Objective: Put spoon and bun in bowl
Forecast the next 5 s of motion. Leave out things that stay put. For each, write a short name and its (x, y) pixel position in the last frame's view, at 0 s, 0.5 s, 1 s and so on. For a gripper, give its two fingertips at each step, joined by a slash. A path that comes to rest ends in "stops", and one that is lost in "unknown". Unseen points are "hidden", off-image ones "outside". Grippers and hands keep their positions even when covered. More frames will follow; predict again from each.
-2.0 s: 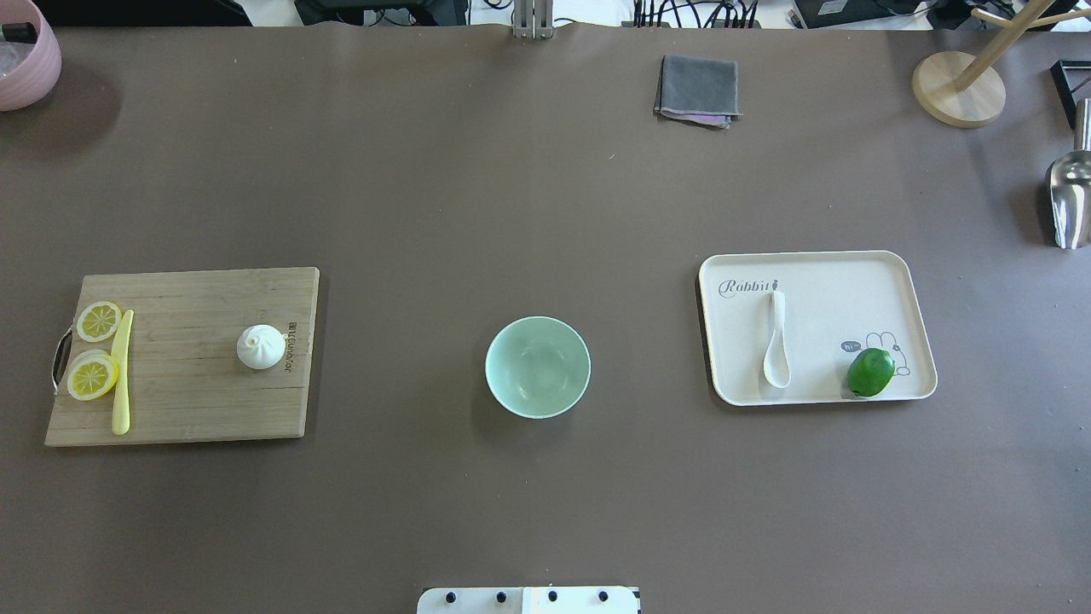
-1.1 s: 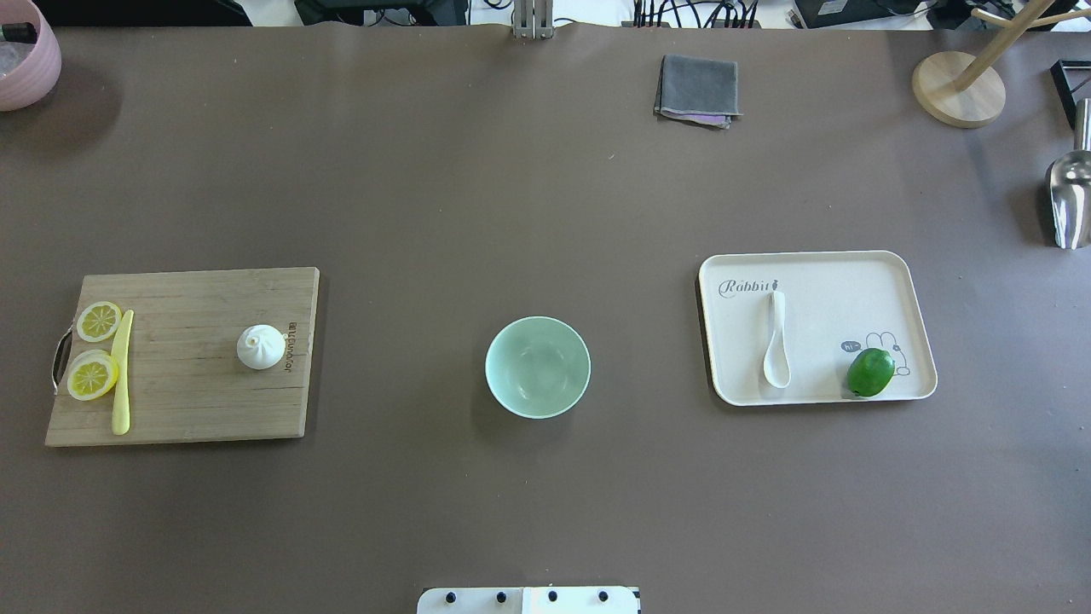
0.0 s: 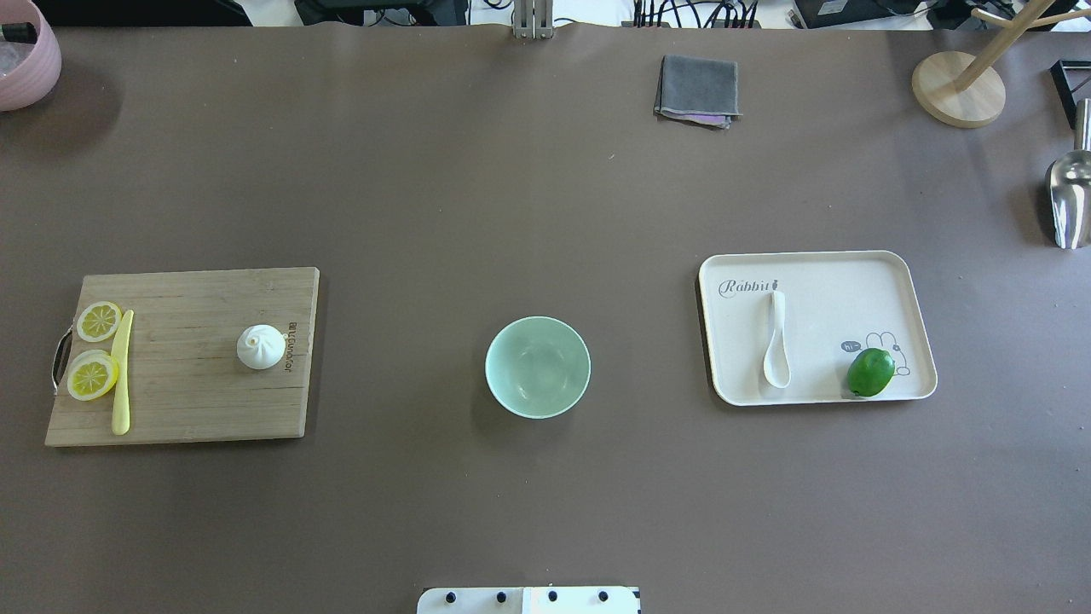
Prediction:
white ceramic spoon: (777, 345) (777, 345) (777, 345) (777, 345) (777, 345) (777, 345) (778, 345) (779, 344) (763, 339) (691, 316) (591, 325)
robot's right gripper: outside outside (1080, 178)/outside (918, 206)/(984, 185) (804, 264)/(870, 260) (764, 297)/(813, 298) (757, 306)/(799, 309) (771, 310)/(783, 311) (756, 303)/(768, 305) (690, 278)/(702, 281) (604, 285)/(616, 292)

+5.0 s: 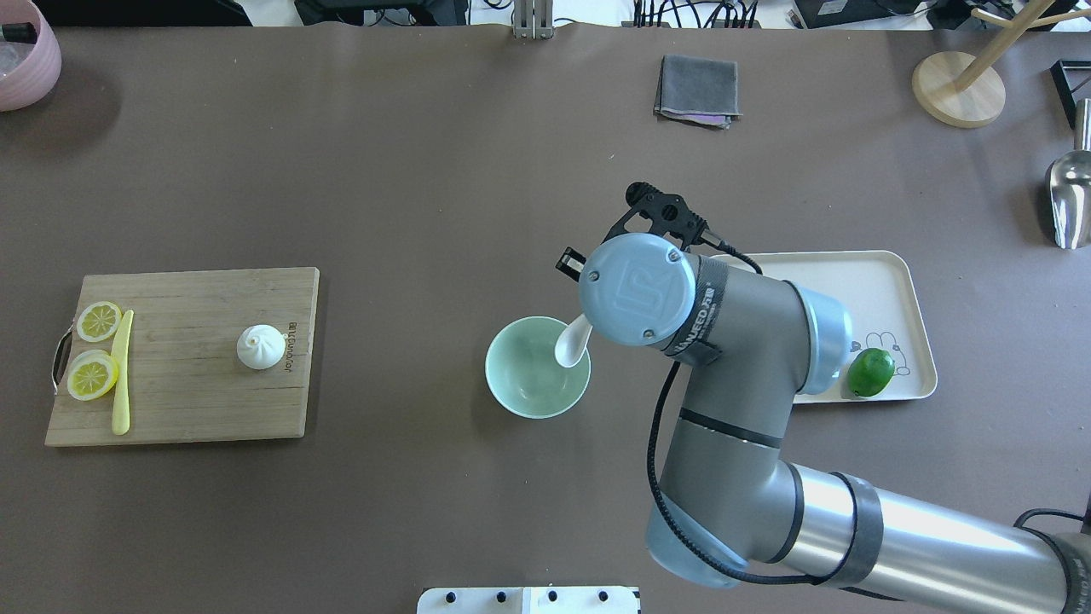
white ceramic spoon: (585, 326) hidden hidden (547, 360) stops
white steamed bun: (261, 346) (261, 346) (261, 346) (261, 346) (261, 346) (261, 346) (261, 346) (263, 346) (280, 340) (346, 313) (479, 341)
robot's left gripper: outside outside outside outside (44, 216)/(100, 223) (191, 281)/(249, 287) (226, 326)/(284, 336) (243, 348)/(291, 359) (266, 345)/(292, 351) (343, 318)/(361, 322) (477, 348)/(485, 350)
robot's right gripper: (600, 286)/(611, 294) (574, 300)/(585, 307) (576, 292)/(596, 304) (584, 265)/(647, 290) (673, 235)/(750, 244) (818, 203)/(897, 194) (878, 198)/(955, 186) stops

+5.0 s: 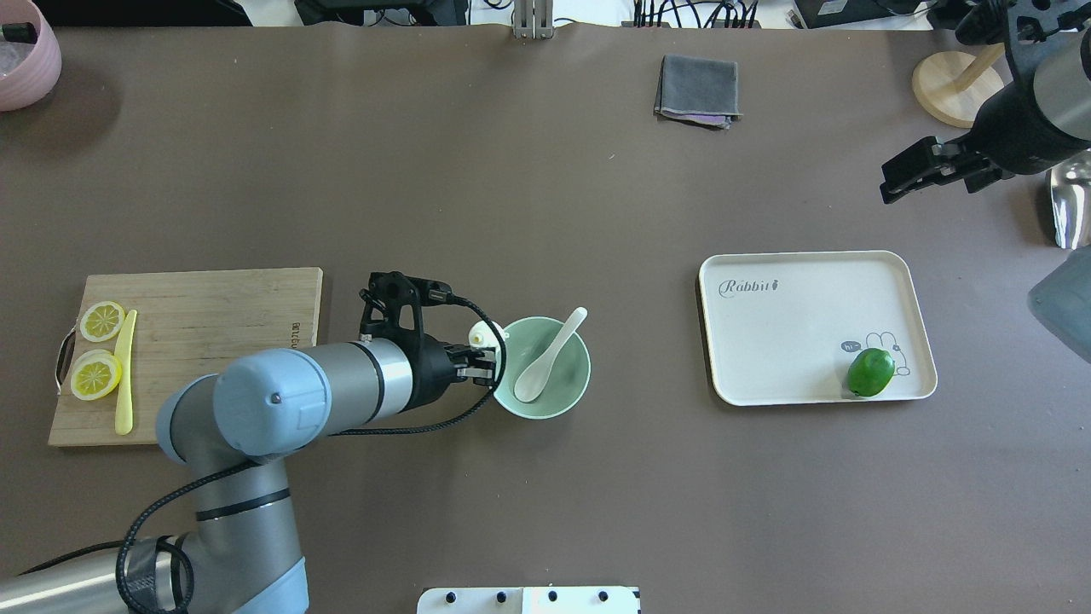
white steamed bun: (488, 343) (503, 357) (513, 367) stops
robot's left gripper: (483, 351)/(491, 353) (515, 354)/(549, 362) (481, 312)/(541, 323) (351, 237)/(409, 246) (156, 170)/(213, 188) outside outside outside outside stops
robot's right gripper: (885, 195)/(962, 184) (886, 196)/(964, 185) (909, 203)/(986, 188) (1021, 202)/outside outside outside outside outside outside outside outside

